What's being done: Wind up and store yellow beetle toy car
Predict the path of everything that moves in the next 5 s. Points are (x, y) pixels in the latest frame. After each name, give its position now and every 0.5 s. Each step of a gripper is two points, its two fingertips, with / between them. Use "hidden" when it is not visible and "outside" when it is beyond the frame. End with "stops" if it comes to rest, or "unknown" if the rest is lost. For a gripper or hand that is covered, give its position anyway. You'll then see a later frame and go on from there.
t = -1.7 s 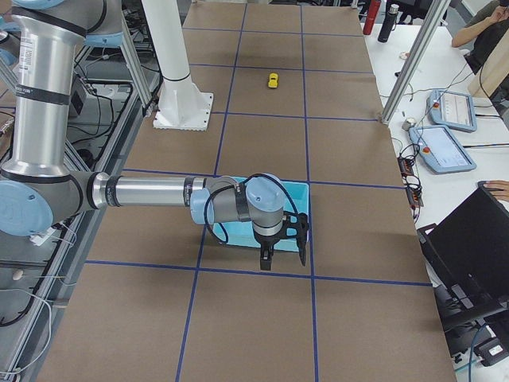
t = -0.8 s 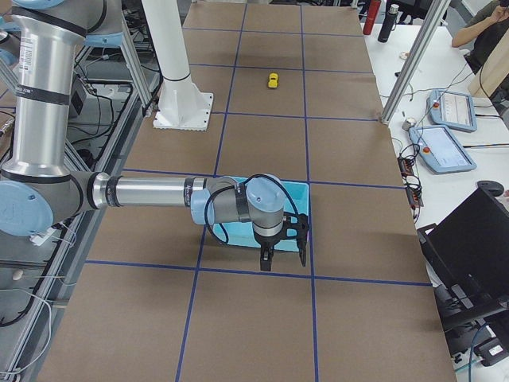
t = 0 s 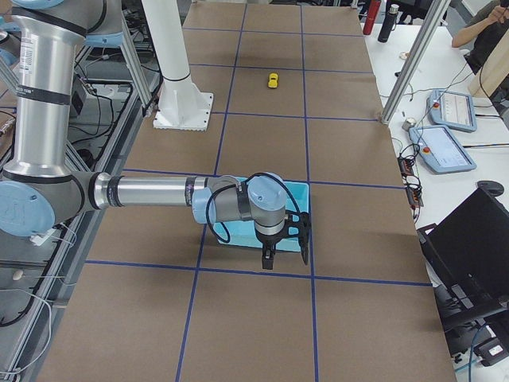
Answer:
robot's left gripper: outside outside/(292, 3) (294, 6)/(289, 10) (289, 21)/(279, 24) (286, 32)/(274, 35) (284, 44)/(270, 47) (284, 54)/(269, 56) (280, 66)/(264, 66) (285, 74)/(269, 75) (285, 81)/(269, 81) (282, 82)/(267, 82)

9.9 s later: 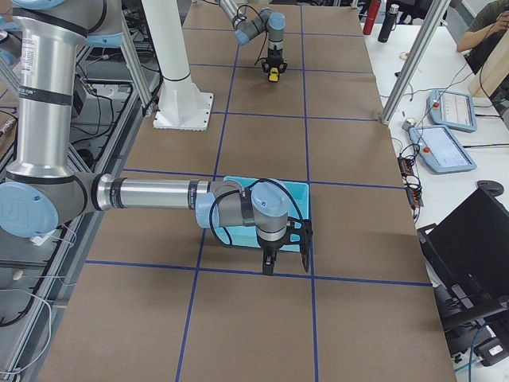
yellow beetle toy car: (274, 74) (274, 73) (274, 72) (274, 71) (274, 71) (274, 70) (274, 69) (274, 68) (274, 67) (274, 68) (272, 90)
robot's left gripper: (280, 77)/(272, 77) (280, 76)/(272, 76) (280, 76)/(272, 75) (280, 74)/(272, 74) (281, 73)/(273, 73) (281, 73)/(272, 73) (281, 72)/(273, 72) (281, 71)/(272, 71) (280, 70)/(272, 70) (281, 69)/(273, 69) (288, 63)/(273, 63)

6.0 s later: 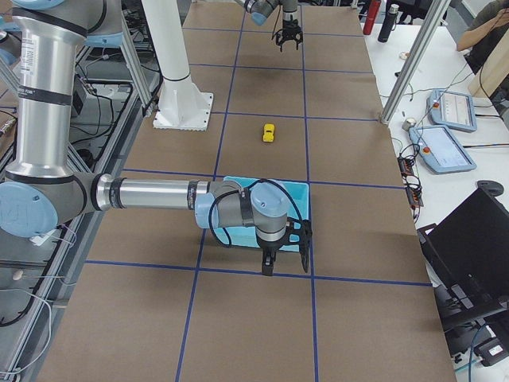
yellow beetle toy car: (269, 133) (268, 142) (266, 151) stops
robot's left gripper: (299, 48)/(284, 50) (308, 21)/(296, 27) (306, 1)/(302, 8) outside outside outside stops
robot's right gripper: (272, 243)/(268, 270) (273, 243)/(270, 270) (280, 237)/(278, 265) (305, 207)/(308, 233) (302, 159)/(313, 179) (288, 140)/(302, 153) (273, 137)/(289, 146) (260, 136)/(277, 144) (256, 141)/(274, 148) (256, 144)/(274, 149) (260, 146)/(278, 150)

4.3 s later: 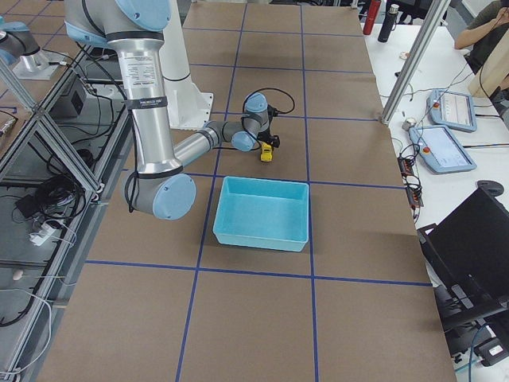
yellow beetle toy car: (266, 151) (266, 151) (267, 151) (267, 152) (268, 151) (271, 145) (273, 139) (276, 150) (273, 175) (266, 201) (269, 210)
robot's right gripper: (256, 143)/(274, 148) (258, 145)/(277, 149) (262, 145)/(280, 149) (263, 145)/(280, 149) (266, 145)/(276, 147) (269, 137)/(277, 139) (276, 127)/(285, 131) (275, 141)/(285, 144) (266, 174)/(277, 176) (263, 194)/(274, 196) (265, 203)/(276, 205)

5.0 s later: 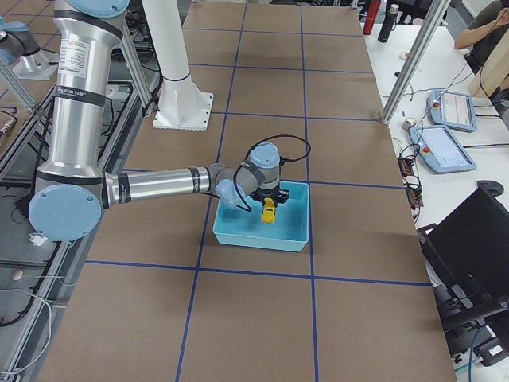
robot's right gripper: (264, 203)/(276, 205) (261, 204)/(271, 206) (258, 206)/(269, 208) (255, 205)/(270, 208) (254, 195)/(276, 200) (265, 176)/(286, 186) (279, 180)/(296, 198) (284, 197)/(289, 223) (279, 226)/(277, 253) (279, 236)/(275, 263) (280, 232)/(276, 260)

